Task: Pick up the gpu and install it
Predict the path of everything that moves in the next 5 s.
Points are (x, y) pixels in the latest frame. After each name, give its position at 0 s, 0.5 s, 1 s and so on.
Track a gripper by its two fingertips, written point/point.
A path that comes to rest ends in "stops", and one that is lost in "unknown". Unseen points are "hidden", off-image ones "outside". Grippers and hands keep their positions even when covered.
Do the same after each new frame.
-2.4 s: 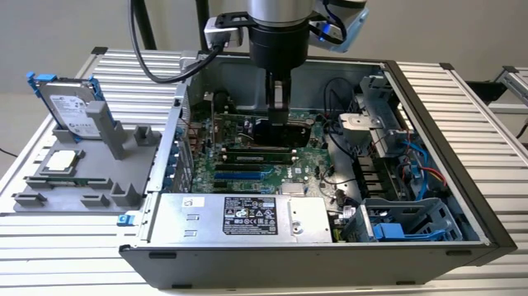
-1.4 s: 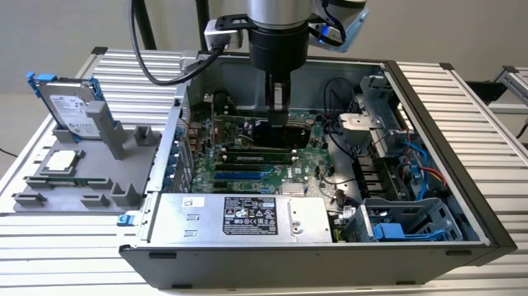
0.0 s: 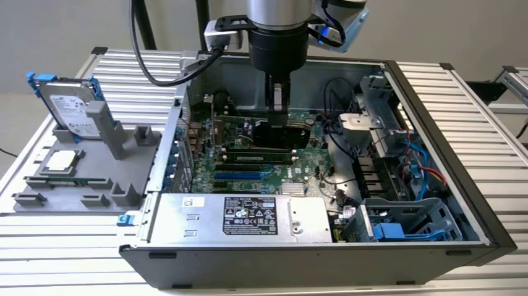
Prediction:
graphics card with black cooler: (262, 132) (262, 133) (261, 135) (259, 137) (255, 140) (253, 143) (252, 145) (251, 147) stops
gripper: (276, 130)/(276, 130) (276, 130)/(276, 130) (276, 132)/(276, 132) (274, 134)/(274, 134) (271, 137)/(271, 137) (269, 139)/(269, 139) (268, 141)/(268, 141) (267, 143)/(267, 143) stops

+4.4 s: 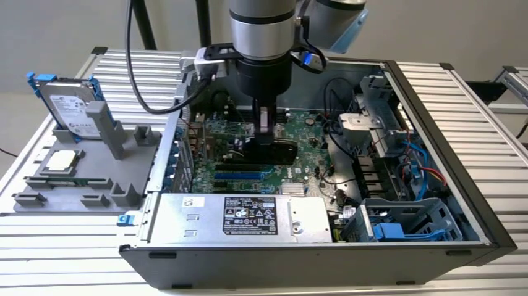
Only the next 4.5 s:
graphics card with black cooler: (250, 150) (250, 150) (249, 151) (248, 154) (247, 156) (243, 157) (239, 158) (235, 158) stops
gripper: (265, 146)/(265, 146) (265, 147)/(265, 147) (264, 148)/(264, 148) (264, 151)/(264, 151) (263, 154)/(263, 154) (260, 155)/(260, 155) (256, 156)/(256, 156) (253, 156)/(253, 156) stops

